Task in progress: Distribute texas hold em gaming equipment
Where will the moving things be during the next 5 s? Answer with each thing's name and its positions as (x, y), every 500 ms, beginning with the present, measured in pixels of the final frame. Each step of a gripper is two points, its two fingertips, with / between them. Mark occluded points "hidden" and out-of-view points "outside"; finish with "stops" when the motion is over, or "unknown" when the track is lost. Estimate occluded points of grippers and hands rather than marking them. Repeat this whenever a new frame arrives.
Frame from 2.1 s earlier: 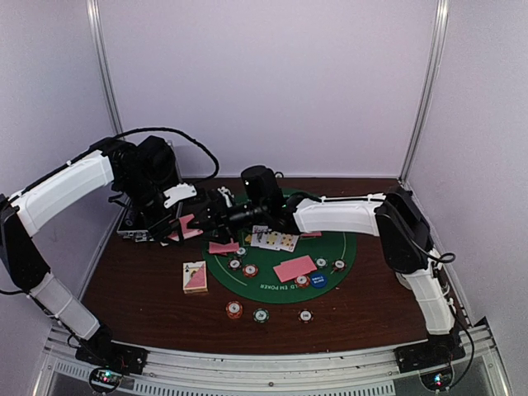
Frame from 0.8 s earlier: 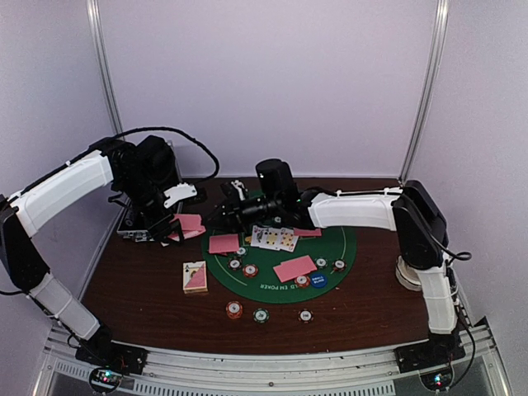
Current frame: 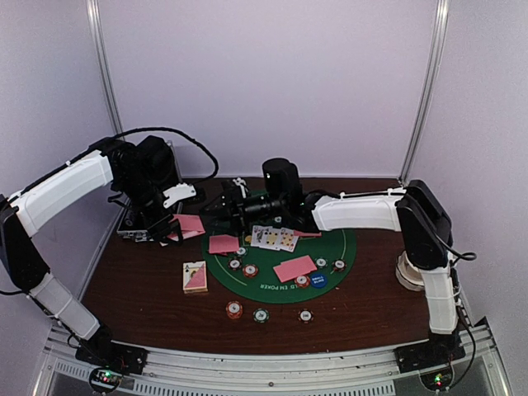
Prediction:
single red-backed playing card: (186, 224) (189, 222) (190, 222) (190, 223) (190, 224) (191, 224) (188, 226) (187, 224) (192, 224) (221, 210) (296, 217)
robot's right gripper: (200, 213)/(205, 227) (200, 213)/(204, 226) (201, 219)/(206, 232) (194, 222)/(200, 236) (199, 223)/(204, 234) (200, 219)/(204, 227) (201, 222)/(203, 227) (200, 223)/(201, 224) (212, 226)/(212, 226) (242, 208)/(242, 208) (307, 216)/(307, 216)

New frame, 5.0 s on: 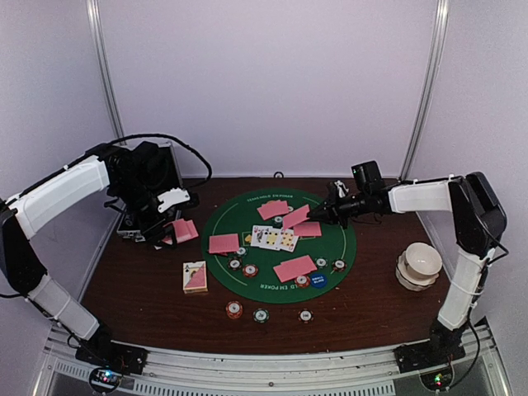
deck of red-backed cards: (178, 233) (170, 238) (159, 256) (160, 272) (167, 286) (164, 289) stops
single red-backed playing card: (296, 217) (304, 234) (309, 242) stops
robot's left gripper: (169, 230)/(175, 247) (159, 236)/(166, 251) (148, 254)/(155, 269) (151, 268)/(157, 284) (158, 275)/(164, 299) (157, 240)/(167, 265) (142, 238)/(164, 251) (142, 230)/(166, 240) (134, 233)/(159, 239) (131, 227)/(157, 233) (131, 227)/(156, 233)
robot's right gripper: (307, 216)/(307, 216) (315, 234)/(315, 234) (322, 244)/(326, 246) (322, 219)/(345, 231) (326, 215)/(350, 226) (339, 203)/(366, 211) (374, 220)/(404, 218) (399, 220)/(428, 220) (392, 218)/(421, 218) (398, 214)/(425, 216) (397, 214)/(425, 216)

